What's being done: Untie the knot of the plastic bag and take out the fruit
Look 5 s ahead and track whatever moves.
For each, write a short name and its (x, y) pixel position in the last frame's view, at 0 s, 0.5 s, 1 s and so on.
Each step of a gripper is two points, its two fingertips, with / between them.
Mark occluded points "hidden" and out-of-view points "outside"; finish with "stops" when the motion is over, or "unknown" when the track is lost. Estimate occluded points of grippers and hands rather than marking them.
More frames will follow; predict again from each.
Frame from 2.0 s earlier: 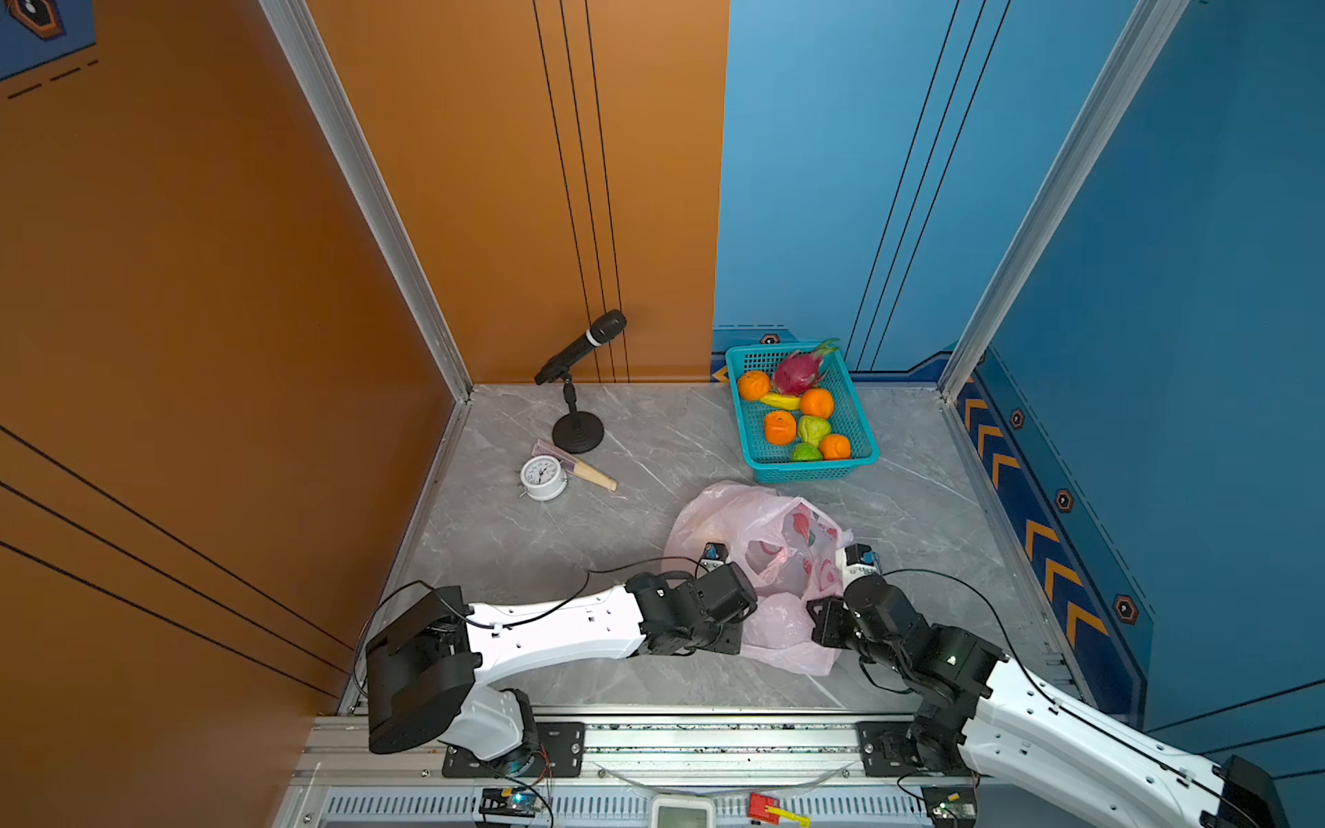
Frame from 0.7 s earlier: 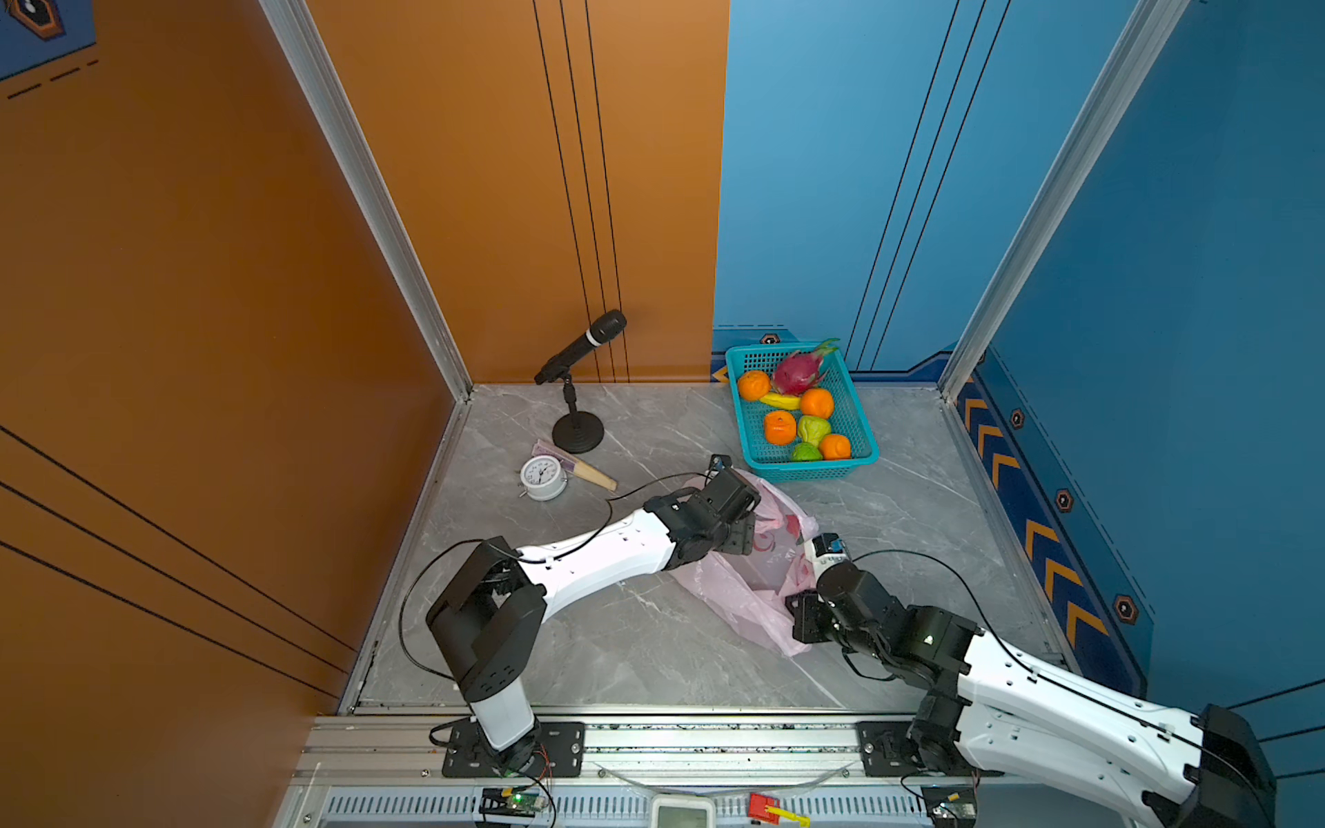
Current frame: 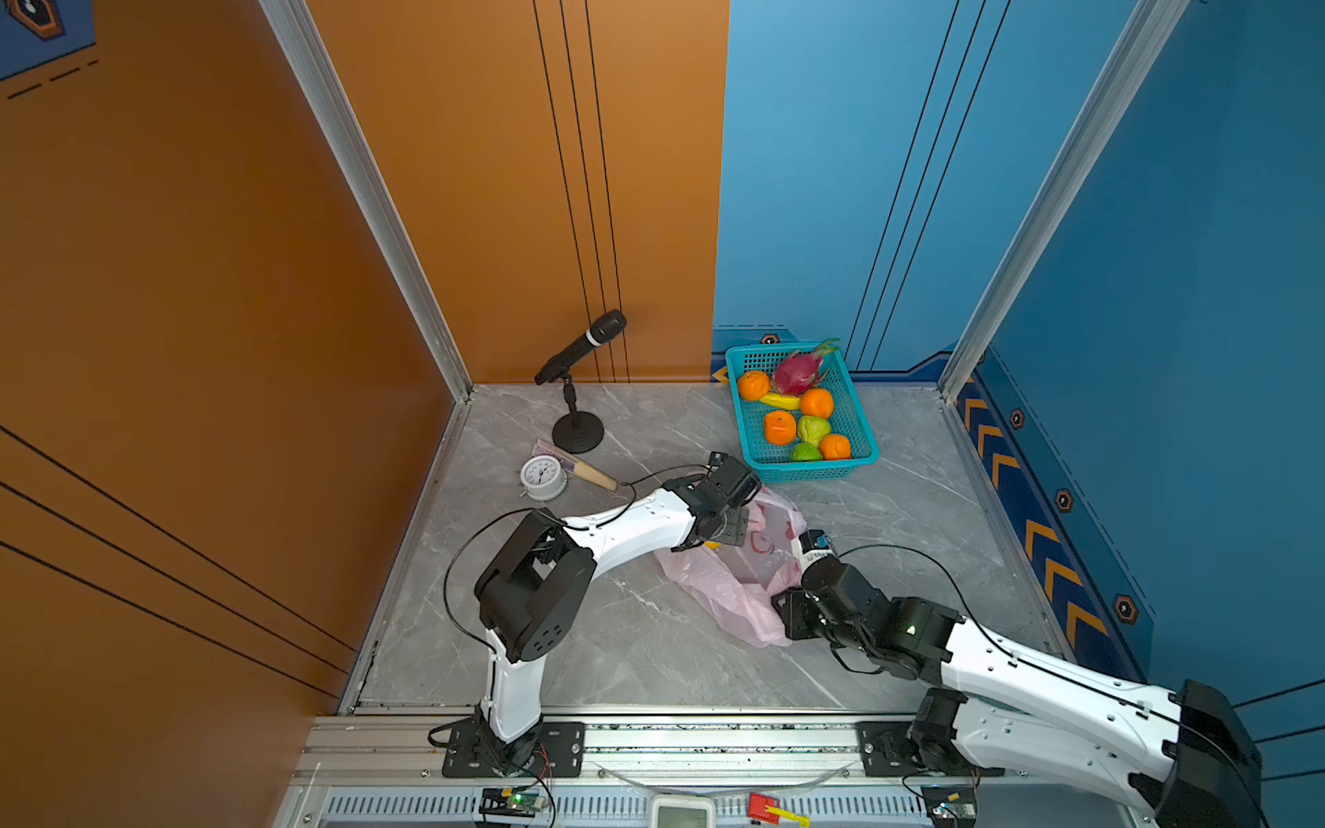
pink plastic bag: (739, 565) (744, 564) (754, 563) (771, 543) (775, 539) (776, 536) (776, 534) stops
round yellow fruit: (716, 538) (717, 543) (721, 542) (733, 527) (741, 519) (745, 517) (752, 517) (747, 517) (768, 526) (824, 486) (805, 393)
robot's left gripper: (691, 517)/(734, 526) (695, 527)/(729, 534) (707, 524)/(739, 531) (722, 515)/(755, 517) (727, 514)/(757, 504) (734, 516)/(762, 500) (734, 516)/(762, 498) (727, 518)/(758, 495) (703, 515)/(739, 491) (665, 507)/(710, 488) (646, 489)/(699, 493)
robot's right gripper: (772, 602)/(781, 601) (778, 564)/(813, 564) (774, 514)/(809, 523) (768, 512)/(790, 527) (781, 510)/(802, 519) (748, 522)/(776, 518) (730, 521)/(758, 514) (725, 521)/(746, 515) (751, 536)/(770, 530) (800, 496)/(825, 487) (784, 402)/(812, 404)

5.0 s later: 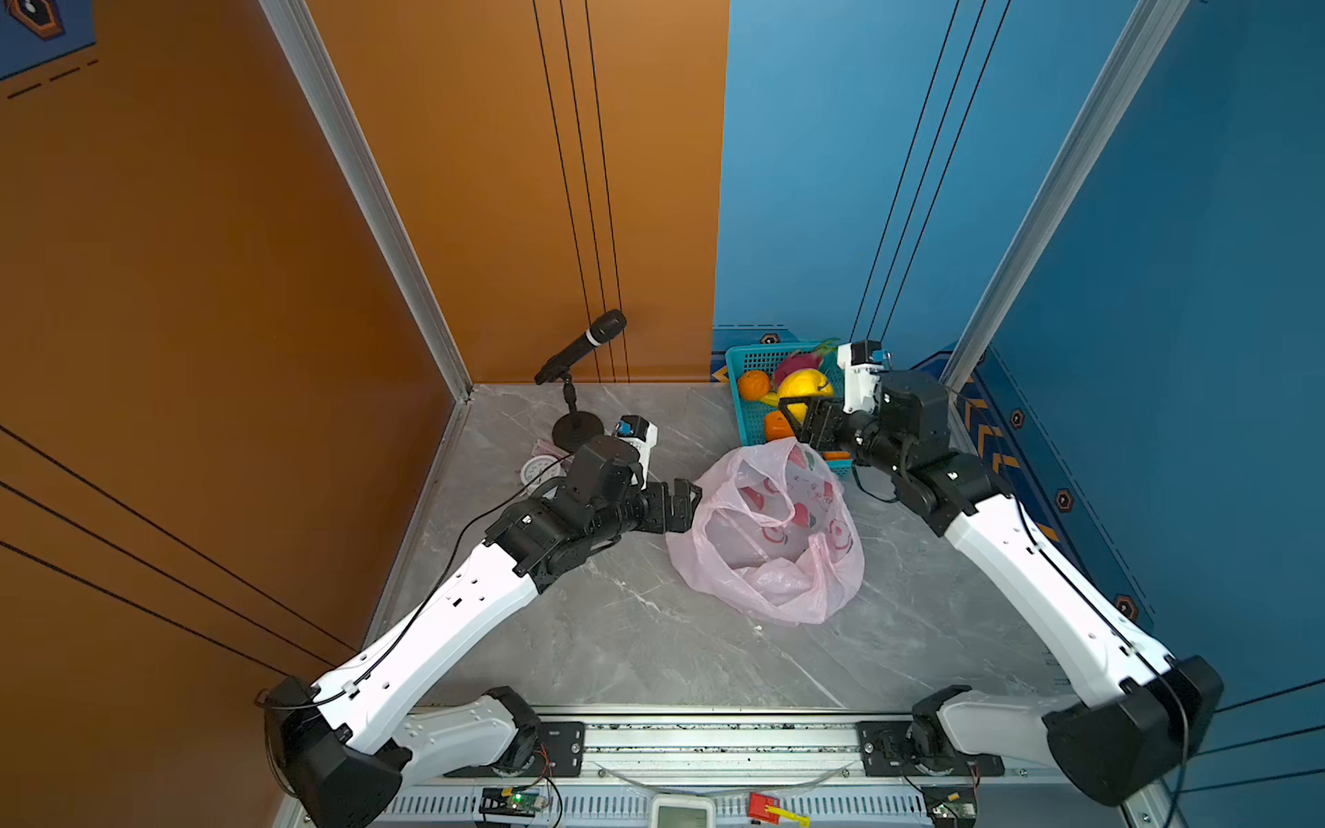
pink plastic bag: (766, 532) (766, 532) (764, 539) (759, 557) stops
round yellow fruit: (805, 393) (782, 383) (770, 386) (775, 408) (765, 420) (762, 437) stops
robot's left gripper: (646, 488)/(699, 493) (677, 456)/(725, 474) (730, 400)/(774, 407) (720, 487)/(748, 490) (695, 485)/(731, 489) (667, 423)/(711, 423) (638, 436)/(686, 436) (581, 463)/(637, 461) (511, 523)/(566, 514) (519, 514)/(569, 511) (525, 502)/(573, 502)
robot's right gripper: (784, 402)/(812, 404) (763, 372)/(788, 381) (758, 391)/(781, 400) (762, 403)/(785, 412) (749, 417)/(773, 423) (741, 426)/(773, 431) (756, 428)/(793, 434) (845, 413)/(892, 426) (876, 492)/(927, 507) (862, 498)/(912, 504) (856, 497)/(906, 501)

